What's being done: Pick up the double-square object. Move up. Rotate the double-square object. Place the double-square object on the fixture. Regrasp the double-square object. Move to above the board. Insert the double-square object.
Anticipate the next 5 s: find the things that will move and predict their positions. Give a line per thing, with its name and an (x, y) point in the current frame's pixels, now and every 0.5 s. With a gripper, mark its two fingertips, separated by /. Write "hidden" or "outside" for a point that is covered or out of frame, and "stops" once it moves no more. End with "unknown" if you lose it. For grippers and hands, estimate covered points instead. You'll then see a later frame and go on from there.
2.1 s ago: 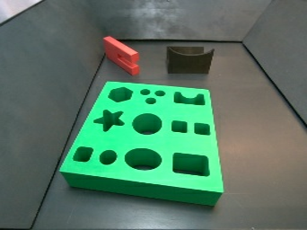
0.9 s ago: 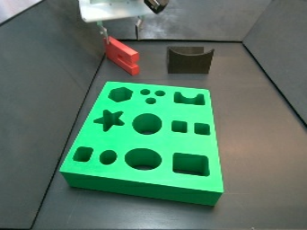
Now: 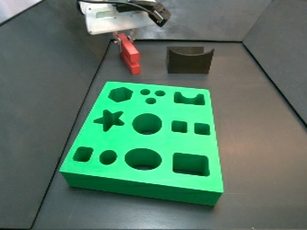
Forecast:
red double-square block: (129, 53) (126, 54) (124, 49) (127, 36) (136, 24) (134, 22) (130, 22) (127, 21) (125, 19) stops
gripper: (132, 50)/(121, 52) (128, 51)/(117, 53) (128, 45)/(117, 47) (130, 32)/(118, 34) (143, 18)/(131, 20) (143, 20)/(130, 20) (142, 20)/(130, 19) (141, 21)/(132, 18) (139, 22)/(133, 18) (137, 22)/(135, 18) (135, 22)/(137, 18)

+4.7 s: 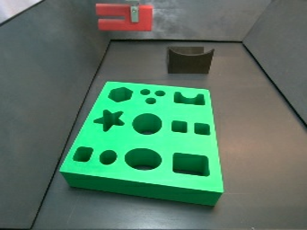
red double-square block: (125, 17) (127, 17) (129, 16) (131, 16) (133, 16) (135, 16) (136, 30) (136, 44) (136, 47) stops
gripper: (136, 22)/(136, 18) (134, 22)/(138, 18) (132, 21)/(140, 18) (131, 21)/(142, 18) (130, 20)/(143, 19) (130, 20)/(143, 19) (130, 33)/(142, 33) (131, 50)/(142, 50) (132, 51)/(143, 51) (132, 51)/(143, 51) (124, 45)/(151, 44)

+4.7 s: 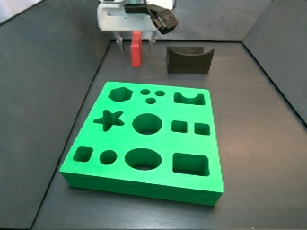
gripper: (125, 52)/(150, 51) (124, 38)/(151, 37) (122, 21)/(150, 20) (123, 25)/(149, 21) (125, 27)/(146, 20) (130, 28)/(142, 19) (134, 28)/(137, 18) (139, 28)/(133, 19) (144, 27)/(128, 19) (148, 26)/(125, 20) (150, 24)/(123, 22)

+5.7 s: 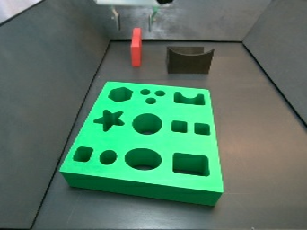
red double-square block: (136, 47) (136, 47) (136, 47) (136, 40) (135, 25) (134, 9) hidden hidden hidden hidden hidden
gripper: (149, 31)/(122, 31) (149, 47)/(123, 46) (149, 59)/(125, 58) (143, 53)/(132, 53) (143, 40)/(131, 40) (143, 24)/(131, 24) (142, 3)/(129, 3) outside outside outside (196, 9)/(180, 10)

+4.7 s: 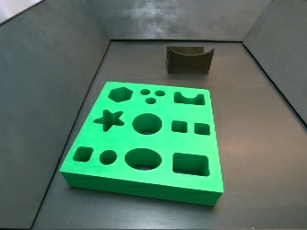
red double-square block: hidden (196, 1) (194, 4) (192, 8) (192, 19) (192, 34) (192, 39) stops
gripper: outside (202, 10)/(186, 11) (206, 10)/(190, 10) (206, 9)/(190, 9) (203, 25)/(188, 24) (200, 48)/(186, 47) (211, 42)/(179, 41) (218, 14)/(182, 13) outside outside outside

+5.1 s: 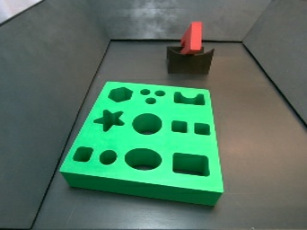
red double-square block: (192, 39) (192, 39) (192, 39) (192, 39) (192, 39) (192, 39) (193, 39) (192, 35) (192, 18) (191, 0) (181, 0)
gripper: outside outside outside outside outside (217, 9)/(183, 9) (213, 35)/(181, 36) (201, 43)/(188, 43) (201, 20)/(187, 20) outside outside

